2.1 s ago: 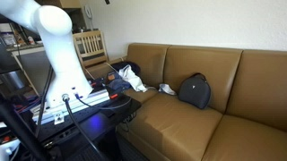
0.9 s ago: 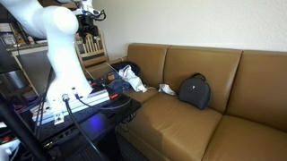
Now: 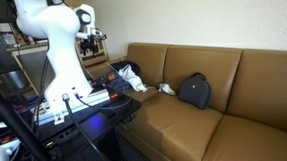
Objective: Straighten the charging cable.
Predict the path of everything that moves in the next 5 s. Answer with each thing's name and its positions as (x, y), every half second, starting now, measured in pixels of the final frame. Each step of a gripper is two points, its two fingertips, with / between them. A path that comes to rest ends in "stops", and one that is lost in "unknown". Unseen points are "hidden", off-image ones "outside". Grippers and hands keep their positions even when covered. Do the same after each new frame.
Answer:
gripper: (95, 57)/(86, 55) (93, 61)/(84, 59) (93, 64)/(84, 62) (96, 69)/(87, 68) (97, 70)/(89, 69) (95, 71)/(87, 71) (96, 74)/(87, 75) (97, 74)/(89, 76) (96, 76)/(92, 77) (94, 75)/(93, 75) (94, 67)/(94, 66)

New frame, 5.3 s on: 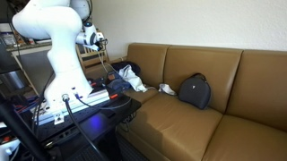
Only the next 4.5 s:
white charging cable with adapter: (108, 69) (112, 54) (128, 39) (131, 39) (136, 52) (141, 65) (148, 73) (146, 77) (150, 83) (147, 87)
gripper: (99, 50)/(99, 49) (105, 25)/(105, 25) (118, 3)/(117, 2) outside (148, 10)/(148, 9) (146, 25)/(146, 24) (143, 35)/(143, 34) (142, 44)/(142, 43) (152, 40)/(151, 39) (139, 50)/(137, 45)

